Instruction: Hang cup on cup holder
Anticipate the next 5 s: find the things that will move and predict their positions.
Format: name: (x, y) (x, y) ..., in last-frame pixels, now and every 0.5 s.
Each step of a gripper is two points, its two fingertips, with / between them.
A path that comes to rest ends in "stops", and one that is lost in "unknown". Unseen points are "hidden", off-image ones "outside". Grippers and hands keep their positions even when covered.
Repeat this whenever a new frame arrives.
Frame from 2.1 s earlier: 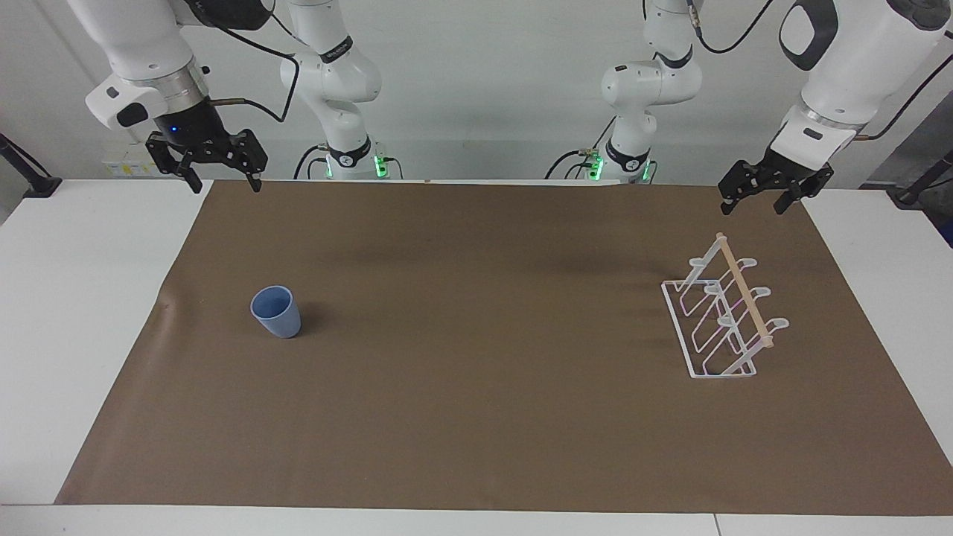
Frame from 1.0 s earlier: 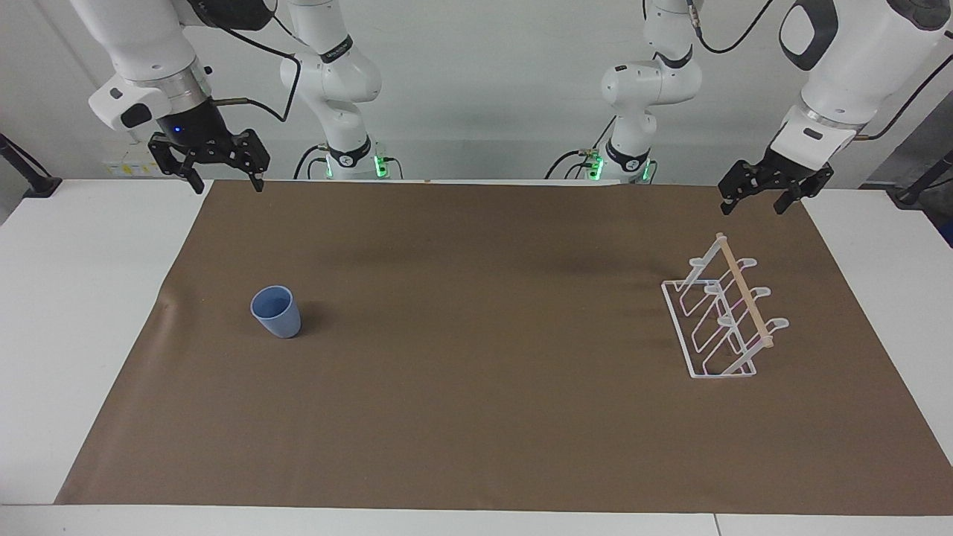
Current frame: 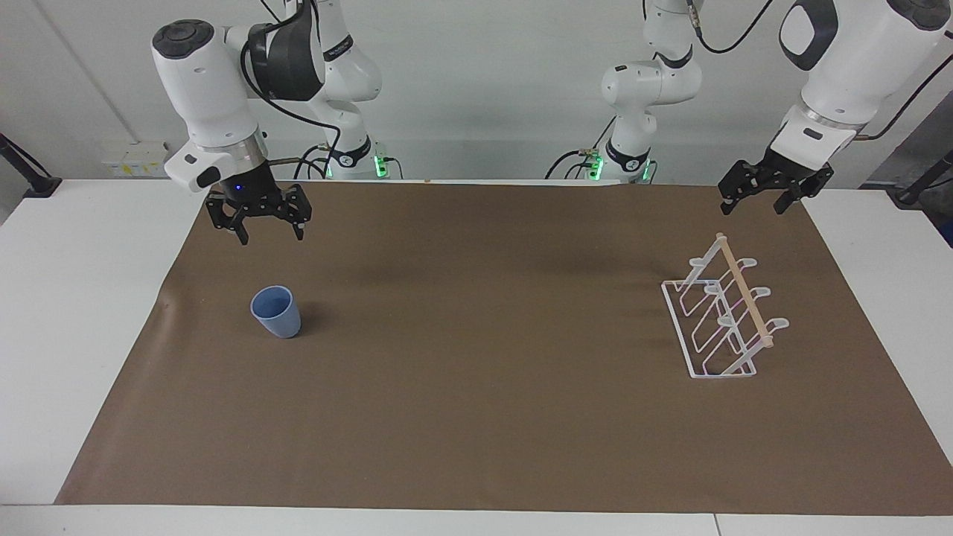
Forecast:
blue cup: (276, 311) (276, 311) (276, 311) (276, 311) (276, 311) (277, 312) (279, 314) (278, 315) (292, 314) (321, 309) (374, 303)
robot's left gripper: (729, 209)/(779, 208) (729, 209)/(779, 208) (729, 209)/(779, 208) (729, 209)/(779, 208) (729, 209)/(779, 208) (729, 209)/(779, 208) (729, 209)/(779, 208) (727, 209)/(777, 207) (726, 206)/(776, 205) (722, 204)/(767, 202) (708, 208)/(734, 194)
robot's right gripper: (247, 241)/(299, 237) (260, 262)/(308, 258) (270, 287)/(316, 282) (276, 306)/(320, 301) (281, 310)/(324, 304) (292, 313)/(313, 309) (299, 312)/(302, 311) (299, 312)/(302, 311) (294, 310)/(297, 310) (333, 302)/(335, 302) (389, 293)/(391, 293)

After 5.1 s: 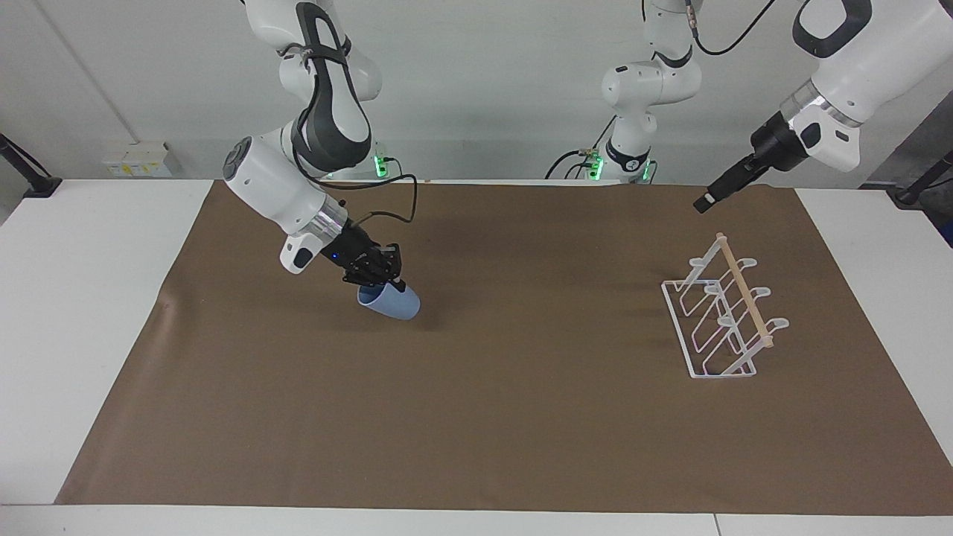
blue cup: (389, 301) (439, 284) (482, 262) (519, 243) (537, 229) (546, 219) (548, 214) (548, 213) (548, 213) (546, 210) (576, 221)
robot's left gripper: (701, 207)/(724, 192) (649, 222)/(658, 196) (619, 237)/(606, 206) (584, 234)/(573, 202) (578, 241)/(567, 208) (568, 242)/(558, 209) (566, 243)/(557, 210) (566, 236)/(561, 205) (566, 235)/(562, 212) (564, 234)/(560, 211) (593, 245)/(591, 222)
robot's right gripper: (402, 290)/(404, 289) (447, 274)/(449, 273) (486, 246)/(488, 245) (531, 229)/(533, 227) (546, 213)/(548, 211) (556, 205)/(558, 203) (558, 198)/(559, 196) (557, 199)/(559, 197) (557, 199)/(558, 197) (546, 207)/(558, 193) (528, 213)/(556, 181)

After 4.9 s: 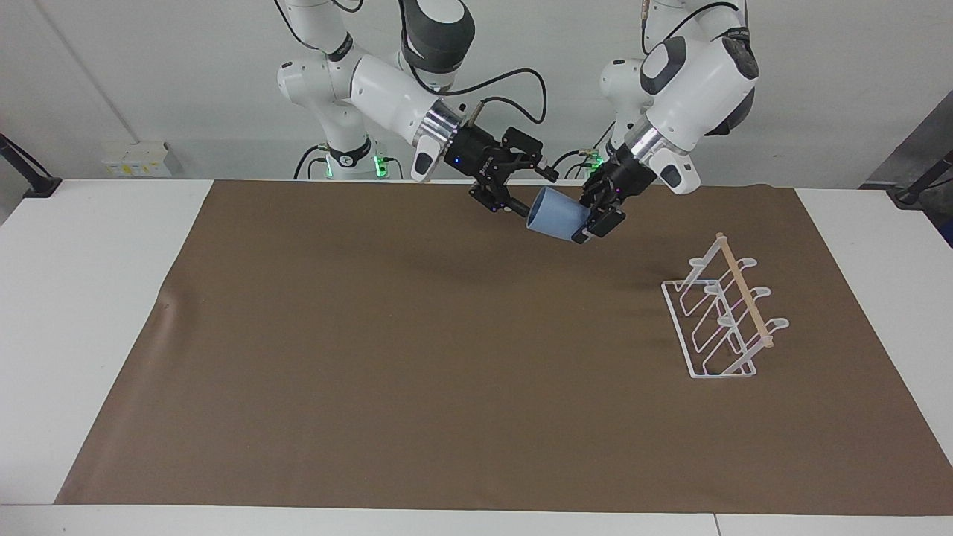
blue cup: (560, 216) (629, 238) (705, 253) (740, 274) (768, 304) (757, 309) (749, 310) (747, 311) (725, 327) (711, 338) (712, 338)
robot's left gripper: (578, 240)/(575, 217) (647, 257)/(648, 235) (722, 268)/(729, 245) (765, 301)/(779, 276) (786, 319)/(801, 293) (774, 323)/(788, 298) (764, 325)/(779, 300) (759, 326)/(774, 301) (751, 328)/(771, 296) (753, 328)/(777, 297) (746, 329)/(761, 298)
robot's right gripper: (530, 212)/(557, 180) (510, 226)/(542, 190) (469, 251)/(508, 215) (394, 257)/(429, 228) (302, 250)/(347, 225) (264, 239)/(318, 229) (221, 200)/(277, 199) (214, 189)/(269, 188) stops

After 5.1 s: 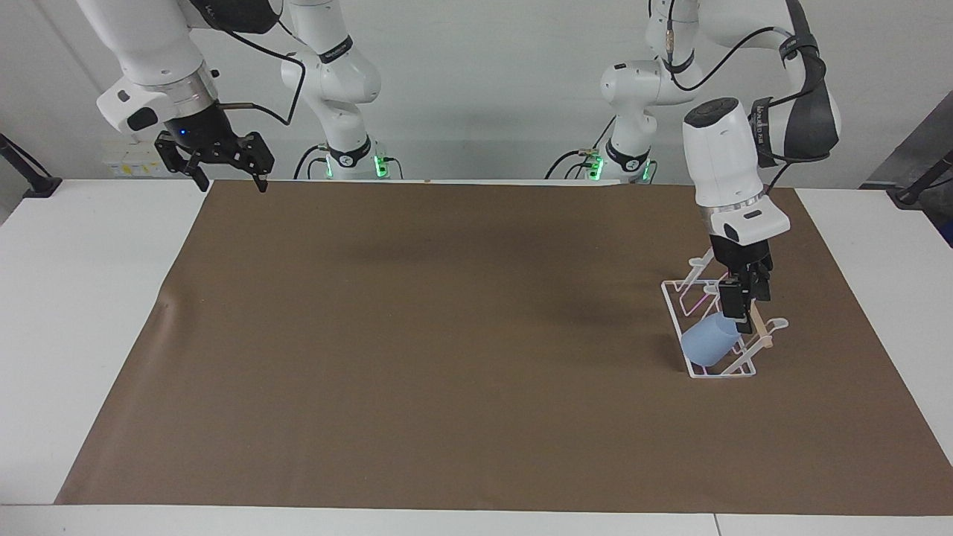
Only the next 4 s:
robot's left gripper: (742, 326)/(755, 296) (735, 280)/(755, 250) (717, 244)/(760, 224) (710, 225)/(763, 221) (724, 212)/(777, 211) (723, 213)/(776, 213) stops

